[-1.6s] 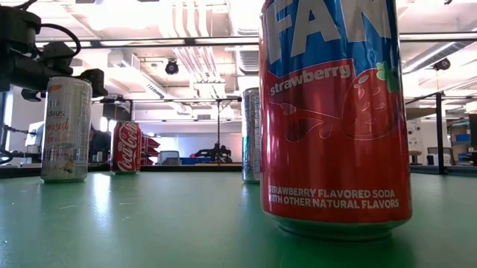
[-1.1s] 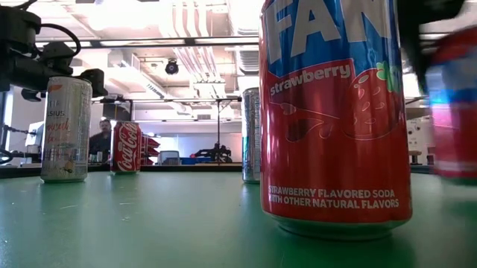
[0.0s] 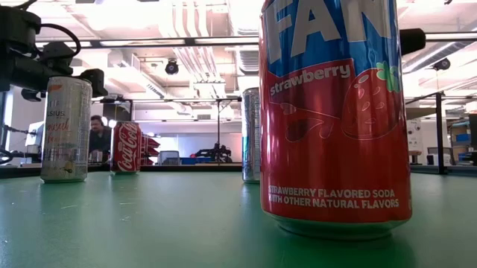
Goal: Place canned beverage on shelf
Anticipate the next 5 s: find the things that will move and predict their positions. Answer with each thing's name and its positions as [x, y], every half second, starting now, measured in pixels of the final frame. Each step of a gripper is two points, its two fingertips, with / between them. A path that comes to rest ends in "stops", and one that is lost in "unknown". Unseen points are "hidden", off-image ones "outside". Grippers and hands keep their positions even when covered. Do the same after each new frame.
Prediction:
blue and silver Red Bull can: [259, 136] [259, 136] [259, 136] [259, 136] [259, 136] [259, 136] [259, 136] [262, 136] [270, 136] [275, 136] [275, 136]
robot's right gripper: [318, 110]/[361, 109] [319, 119]/[363, 118] [320, 121]/[364, 120] [320, 126]/[368, 125] [314, 105]/[370, 104] [280, 27]/[322, 43] [236, 50]/[276, 63] [233, 94]/[272, 98] [244, 88]/[284, 93] [244, 80]/[291, 88] [248, 100]/[298, 106]

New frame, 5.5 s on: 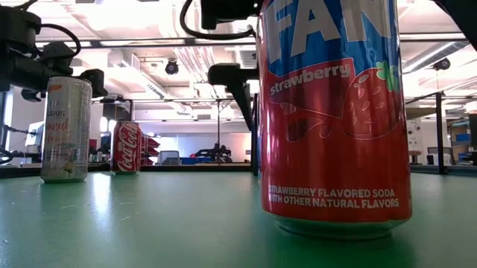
blue and silver Red Bull can: [274, 136] [268, 132] [249, 110] [228, 115] [231, 133] [218, 134] [214, 136] [212, 136] stops
robot's right gripper: [251, 130]/[293, 133] [247, 123]/[276, 125] [227, 100]/[250, 103] [203, 94]/[218, 102] [219, 123]/[226, 128] [209, 121]/[208, 125] [199, 121]/[203, 126] [192, 119]/[211, 127] [189, 100]/[229, 113] [190, 83]/[234, 103] [185, 100]/[229, 118]

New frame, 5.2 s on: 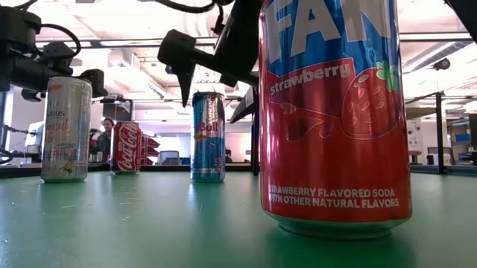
robot's right gripper: [186, 103]/[229, 120] [196, 108]/[222, 117] [199, 107]/[225, 112] [189, 98]/[214, 104] [190, 109]/[214, 115] [186, 113]/[221, 121] [189, 108]/[231, 118] [197, 85]/[244, 102] [272, 58]/[321, 70] [303, 75]/[351, 76] [304, 108]/[349, 104]

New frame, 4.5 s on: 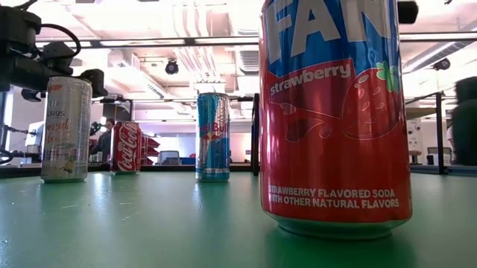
robot's right gripper: [303, 75]/[351, 76] [304, 108]/[349, 104] [305, 115]/[349, 111] [303, 132]/[345, 127] [304, 134]/[346, 128] [300, 127]/[340, 125] [308, 126]/[349, 131] [306, 127]/[347, 132] [313, 126]/[337, 129] [313, 100]/[337, 103] [318, 49]/[342, 52]

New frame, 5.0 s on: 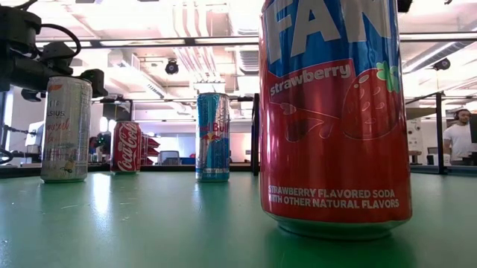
robot's right gripper: [318, 49]/[342, 52] [324, 41]/[345, 44] [334, 67]/[354, 66] [333, 74]/[352, 73] [335, 85]/[353, 85] [336, 86]/[355, 86] [336, 86]/[355, 85] [336, 85]/[354, 84] [335, 89]/[352, 89] stops

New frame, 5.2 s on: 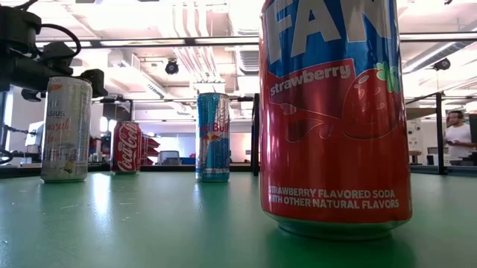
robot's right gripper: [334, 89]/[357, 88] [331, 85]/[361, 83] [324, 69]/[361, 69] [340, 58]/[389, 66] [332, 81]/[384, 94] [321, 101]/[371, 110] [319, 126]/[366, 131] [317, 101]/[358, 106] [294, 29]/[326, 37] [299, 60]/[326, 61] [302, 78]/[326, 78]

